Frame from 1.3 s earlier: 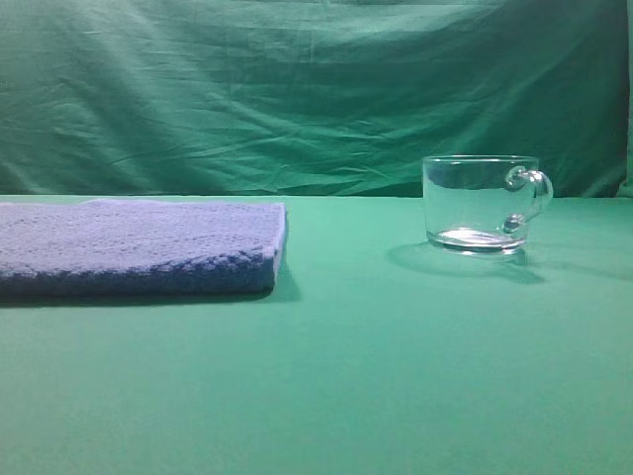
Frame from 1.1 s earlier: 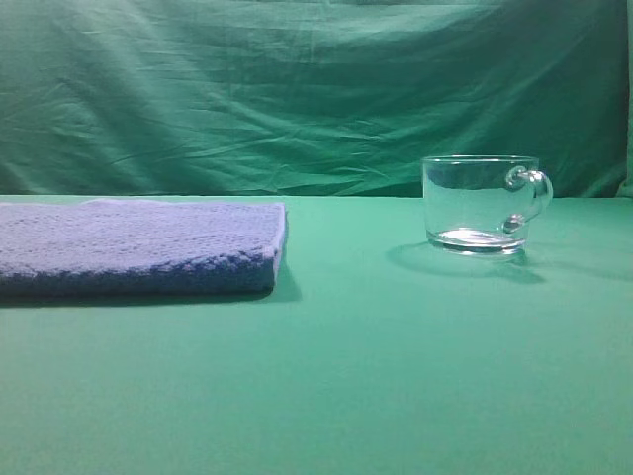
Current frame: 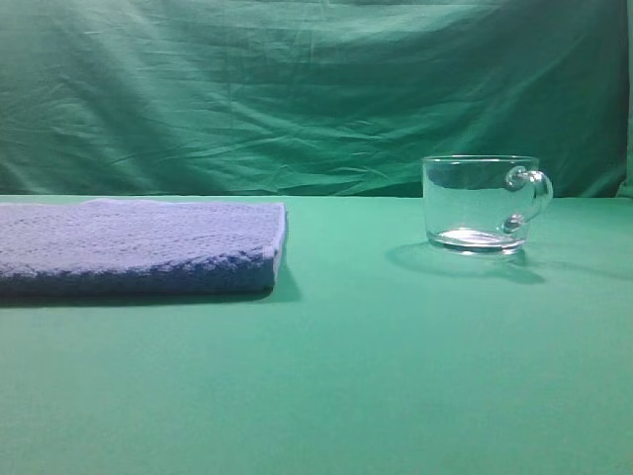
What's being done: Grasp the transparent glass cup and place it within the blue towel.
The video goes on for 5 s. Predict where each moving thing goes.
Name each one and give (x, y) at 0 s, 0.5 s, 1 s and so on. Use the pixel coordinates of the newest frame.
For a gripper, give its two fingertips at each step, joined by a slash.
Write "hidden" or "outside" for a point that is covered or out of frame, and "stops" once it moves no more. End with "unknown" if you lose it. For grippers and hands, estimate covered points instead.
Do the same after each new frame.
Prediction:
transparent glass cup: (483, 204) (483, 204) (483, 204) (483, 204) (483, 204) (483, 204) (483, 204) (425, 162) (361, 117) (172, 112) (65, 164)
black robot gripper: outside outside outside outside outside (586, 72)/(631, 73) (510, 176)/(596, 176) (456, 144)/(517, 144) (404, 100)/(435, 101) (216, 100)/(238, 102) (99, 160)/(130, 157)

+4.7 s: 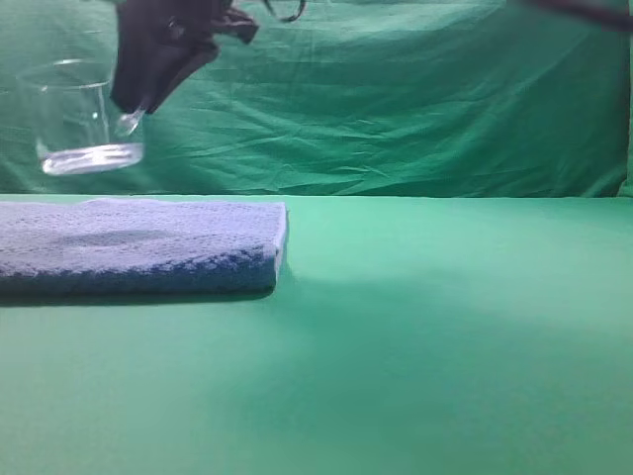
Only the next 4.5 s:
transparent glass cup: (83, 117) (56, 187) stops
black robot gripper: (125, 108)/(148, 110) (85, 184)/(122, 178) (71, 155)/(139, 153) outside outside outside outside outside outside outside

